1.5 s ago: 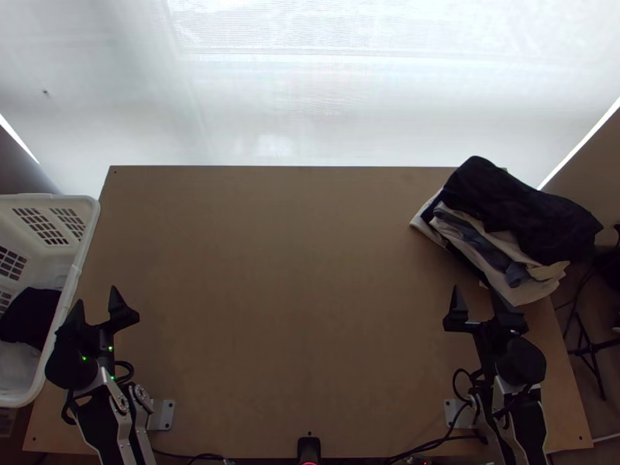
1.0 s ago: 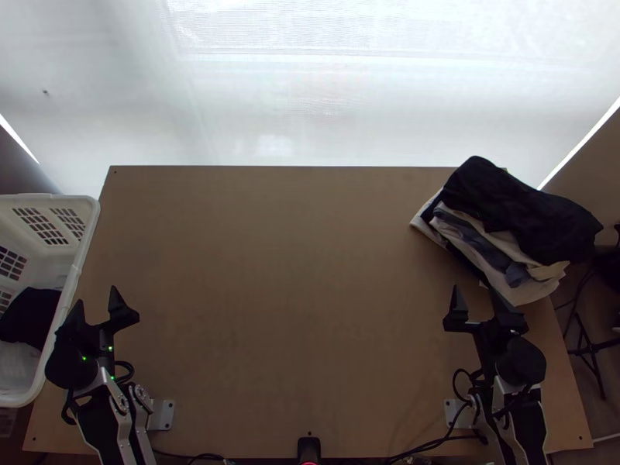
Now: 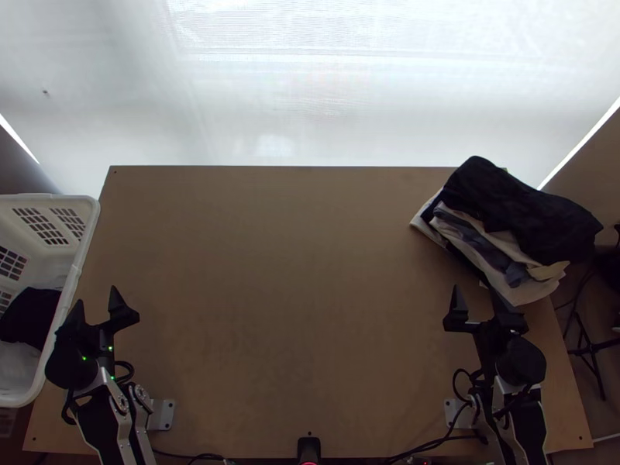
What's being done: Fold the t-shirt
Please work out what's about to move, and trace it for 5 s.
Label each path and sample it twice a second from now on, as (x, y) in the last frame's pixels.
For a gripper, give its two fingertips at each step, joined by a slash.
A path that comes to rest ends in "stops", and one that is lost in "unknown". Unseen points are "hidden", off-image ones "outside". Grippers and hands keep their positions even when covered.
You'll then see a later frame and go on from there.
black t-shirt: (25, 318) (25, 318) (25, 318) (25, 318) (25, 318) (25, 318) (25, 318) (22, 311) (29, 281) (77, 269) (138, 280)
robot's left gripper: (88, 302)/(122, 288) (91, 300)/(125, 287) (65, 276)/(104, 264) outside outside outside/(12, 315) (10, 340)/(28, 317) outside outside outside (162, 205)/(162, 205)
robot's right gripper: (452, 285)/(490, 287) (448, 286)/(483, 287) (454, 283)/(489, 288) (458, 283)/(493, 290) (458, 284)/(492, 291) (458, 284)/(493, 291) (458, 284)/(493, 291) (458, 284)/(493, 291) (461, 283)/(495, 291) stops

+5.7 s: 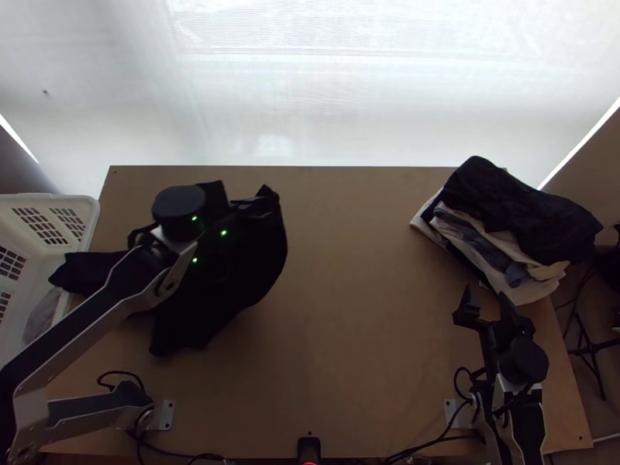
black t-shirt: (192, 271) (220, 270) (232, 272) (230, 278) stops
robot's left gripper: (280, 199)/(280, 199) (330, 182)/(330, 182) (253, 251)/(253, 251) (230, 290)/(230, 290) (218, 265)/(218, 265) (210, 256)/(235, 252) (204, 251)/(229, 245) (166, 245)/(193, 236) (148, 244)/(175, 234) (141, 243)/(168, 233) (133, 246)/(160, 237)
robot's right gripper: (466, 283)/(500, 292) (464, 283)/(498, 292) (462, 283)/(495, 291) (450, 283)/(483, 287) (439, 287)/(472, 287) (431, 288)/(465, 282) (422, 265)/(455, 260) (361, 249)/(392, 229) (289, 320)/(305, 291) (267, 326)/(276, 308) (255, 323)/(264, 306)

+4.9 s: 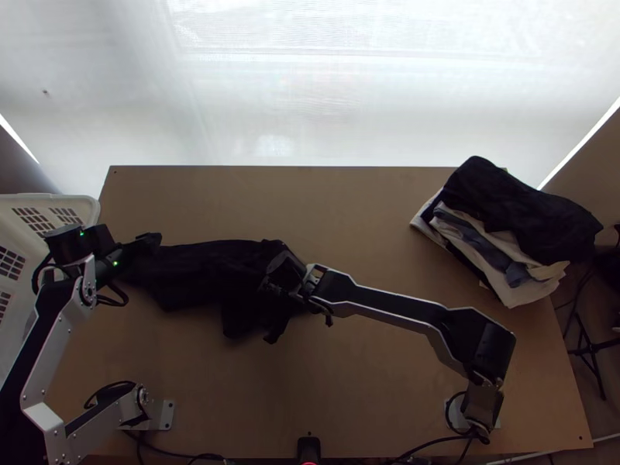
black t-shirt: (229, 281) (229, 281) (229, 281) (229, 281) (247, 275) (270, 267) (294, 260) stops
robot's left gripper: (135, 246)/(162, 237) (131, 245)/(157, 236) (128, 245)/(154, 236) (124, 247)/(150, 237) (125, 241)/(150, 229) (133, 242)/(158, 230) (154, 258)/(179, 247) (159, 274)/(185, 264) (166, 267)/(192, 259) (173, 287)/(200, 283) (188, 296)/(215, 296)
robot's right gripper: (256, 325)/(264, 308) (259, 316)/(268, 299) (262, 311)/(271, 296) (271, 292)/(271, 291) (290, 248)/(290, 248) (376, 178)/(376, 178) (418, 188)/(418, 188) (417, 191)/(417, 191) stops

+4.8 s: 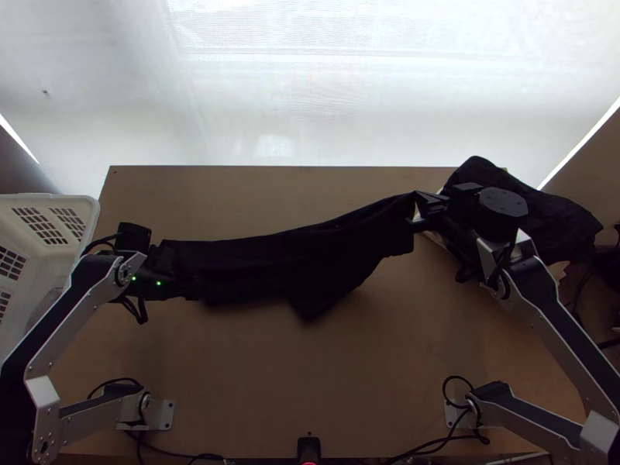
black t-shirt: (294, 262) (294, 262) (294, 262) (294, 261) (292, 258) (286, 250) (284, 248) stops
robot's left gripper: (182, 296)/(210, 296) (192, 295)/(218, 295) (196, 301)/(222, 300) (208, 300)/(219, 300) (202, 268)/(202, 268) (168, 211)/(168, 211) (163, 187)/(163, 187) (159, 181)/(174, 167) (173, 195)/(198, 185) (180, 232)/(205, 226) (197, 235)/(217, 232)
robot's right gripper: (414, 192)/(414, 192) (414, 195)/(414, 195) (407, 197)/(407, 197) (406, 198)/(406, 198) (408, 197)/(408, 197) (407, 199)/(407, 199) (408, 205)/(408, 205) (409, 207)/(409, 207) (407, 209)/(407, 209) stops

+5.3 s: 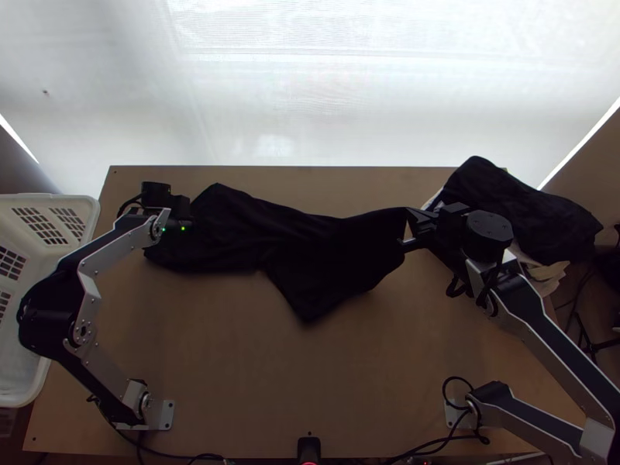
black t-shirt: (281, 246) (281, 246) (281, 246) (283, 242) (286, 226) (292, 175) (298, 151) (305, 151) (301, 239) (296, 326) (303, 319)
robot's left gripper: (202, 232)/(221, 231) (199, 230)/(219, 230) (204, 228)/(207, 228) (187, 212)/(187, 212) (141, 175)/(141, 175) (115, 103)/(115, 103) (134, 69)/(134, 69) (121, 68)/(121, 68) (59, 138)/(59, 138) (41, 196)/(41, 196) (142, 227)/(142, 227)
robot's right gripper: (404, 208)/(405, 208) (405, 207)/(406, 207) (406, 208)/(406, 208) (407, 206)/(407, 206) (449, 194)/(449, 194) (467, 112)/(467, 112) (463, 71)/(463, 71) (477, 69)/(477, 69) (554, 156)/(554, 156) (593, 200)/(593, 200) (455, 213)/(456, 213)

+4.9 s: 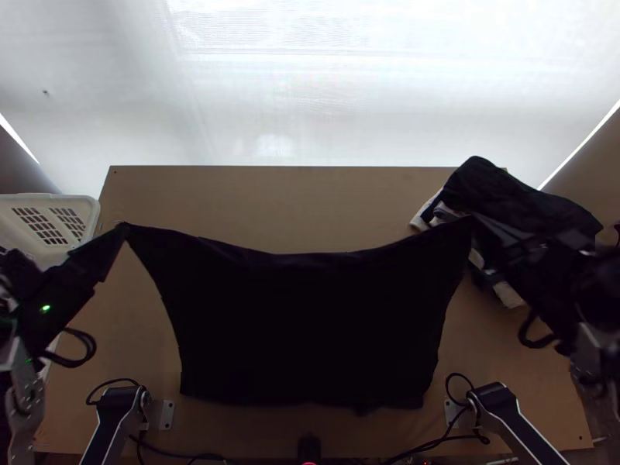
black t-shirt: (302, 323) (306, 307) (307, 291) (308, 274) (307, 268) stops
robot's left gripper: (129, 224)/(129, 224) (164, 215)/(164, 215) (183, 196)/(183, 196) (195, 186)/(195, 186) (182, 181)/(196, 162) (178, 211)/(196, 194) (168, 244)/(190, 229) (163, 251)/(185, 236) (161, 257)/(185, 242) (160, 259)/(184, 244) (163, 298)/(194, 293)
robot's right gripper: (472, 212)/(472, 212) (421, 195)/(421, 195) (408, 170)/(408, 170) (401, 152)/(401, 152) (383, 154)/(411, 154) (401, 255)/(431, 257) (417, 293)/(443, 300) (415, 310)/(434, 315) (409, 309)/(426, 312) (411, 308)/(419, 309) (414, 303)/(415, 303)

